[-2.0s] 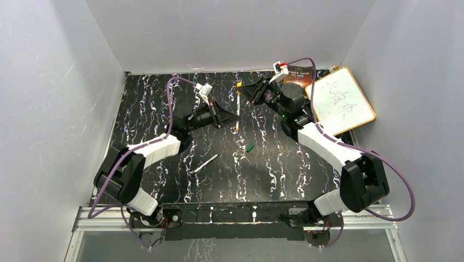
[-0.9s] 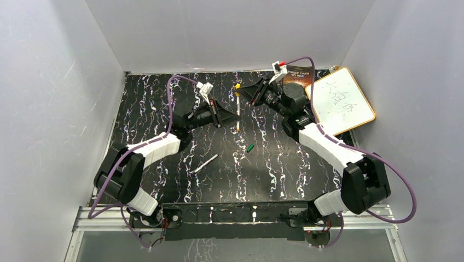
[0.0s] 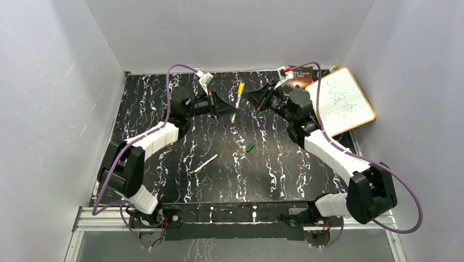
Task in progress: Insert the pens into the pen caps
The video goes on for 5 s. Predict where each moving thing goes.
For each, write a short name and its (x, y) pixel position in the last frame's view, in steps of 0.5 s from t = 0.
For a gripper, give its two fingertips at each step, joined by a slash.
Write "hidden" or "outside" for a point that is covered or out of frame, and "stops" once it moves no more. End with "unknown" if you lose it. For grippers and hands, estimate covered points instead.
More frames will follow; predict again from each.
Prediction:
white pen with yellow end: (237, 105) (231, 92) (231, 99) (231, 101) (231, 103) (231, 102) (231, 101) (231, 100) (230, 99) (228, 100) (226, 101)
yellow pen cap: (241, 88) (234, 75) (235, 85) hidden hidden (235, 88) (235, 87) (235, 87) (234, 88) hidden hidden
robot's left gripper: (238, 108)/(238, 108) (233, 95)/(234, 95) (232, 104)/(232, 105) (232, 104)/(232, 106) (232, 105)/(232, 107) (233, 106)/(233, 107) (233, 105)/(233, 106) (234, 103)/(234, 104) (232, 100)/(232, 101) stops
robot's right gripper: (242, 94)/(243, 93) (240, 109)/(241, 109) (239, 87)/(249, 84) (233, 81)/(242, 76) (232, 82)/(236, 79) (229, 84)/(234, 80) (229, 83)/(231, 82) (229, 82)/(230, 81) (228, 84)/(230, 83) (228, 86)/(230, 85) (222, 87)/(224, 86)

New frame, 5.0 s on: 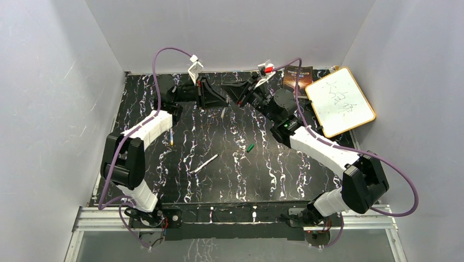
white pen with yellow end: (226, 101) (226, 104) (225, 106) (225, 104) (222, 102) (204, 114) (186, 125) (174, 133) stops
yellow pen cap: hidden hidden (225, 89) (224, 88) (225, 84) hidden hidden hidden hidden (178, 124) hidden
robot's left gripper: (229, 102)/(229, 102) (229, 101)/(229, 102) (227, 101)/(227, 102) (228, 101)/(228, 102) (226, 94)/(226, 94) (195, 119)/(196, 119) (178, 131)/(179, 131) (173, 132)/(175, 132) (174, 126)/(179, 126) (206, 110)/(208, 111) (214, 135)/(218, 137)
robot's right gripper: (220, 89)/(222, 88) (218, 90)/(220, 89) (214, 93)/(220, 89) (217, 95)/(230, 88) (232, 115)/(245, 107) (235, 117)/(247, 111) (234, 122)/(245, 117) (234, 123)/(244, 118) (234, 122)/(244, 118) (247, 127)/(249, 127) (245, 130)/(251, 129)

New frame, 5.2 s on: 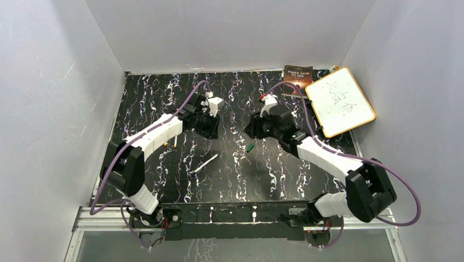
white pen with green end: (206, 163) (206, 163) (206, 163) (206, 163) (206, 163) (205, 162) (212, 154) (219, 130) (224, 112) (224, 102) (221, 102)
robot's left gripper: (213, 135)/(217, 137) (185, 111)/(191, 111) (183, 110)/(188, 109) (184, 110)/(189, 110) (184, 110)/(189, 110) (185, 110)/(189, 110) (185, 110)/(189, 110) (185, 110)/(189, 109) (197, 105)/(202, 104) (199, 90)/(200, 91) (212, 97)/(211, 98)
robot's right gripper: (244, 130)/(250, 129) (219, 159)/(227, 144) (212, 162)/(218, 143) (206, 162)/(207, 143) (208, 171)/(207, 153) (207, 166)/(206, 156) (208, 161)/(208, 160) (221, 146)/(221, 145) (221, 124)/(222, 124) (226, 108)/(227, 107) (224, 101)/(224, 101)

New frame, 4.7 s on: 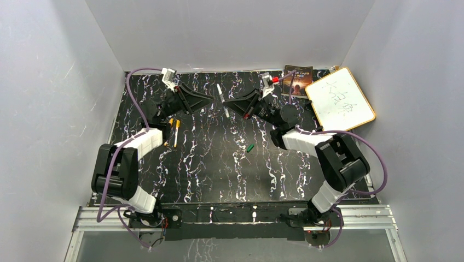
white pen with green end: (223, 101) (220, 103) (217, 103) (217, 103) (217, 107) (218, 118) stops
robot's left gripper: (213, 97)/(213, 99) (216, 96)/(216, 97) (219, 96)/(218, 97) (218, 96)/(218, 96) (219, 100)/(219, 101) (222, 114)/(222, 115) (222, 114)/(222, 115) (222, 114)/(222, 114) (222, 112)/(222, 113) stops
robot's right gripper: (224, 101)/(224, 101) (220, 104)/(220, 103) (217, 105)/(217, 104) (216, 104)/(216, 103) (219, 105)/(220, 100) (216, 97)/(220, 92) (216, 100)/(220, 94) (218, 98)/(220, 90) (212, 106)/(213, 102) (213, 103)/(213, 102) (214, 100)/(214, 99)

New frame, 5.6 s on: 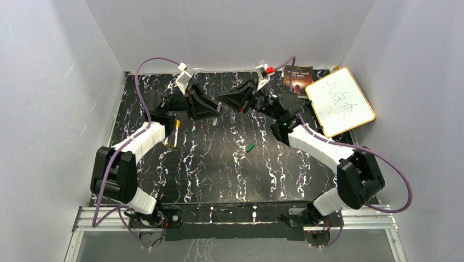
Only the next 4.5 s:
white pen with green end: (218, 113) (218, 108) (218, 103) (218, 98) (215, 102) (215, 104) stops
robot's left gripper: (222, 109)/(221, 113) (222, 110)/(222, 112) (224, 110)/(223, 113) (224, 111)/(224, 112) (220, 101)/(220, 101) (217, 106)/(217, 106) (218, 108)/(219, 108) stops
robot's right gripper: (216, 95)/(217, 94) (217, 94)/(217, 93) (216, 94)/(217, 93) (221, 95)/(225, 88) (249, 101)/(255, 100) (252, 141)/(262, 140) (251, 149)/(260, 148) (246, 145)/(256, 144) (247, 147)/(255, 145) (249, 144)/(252, 143)

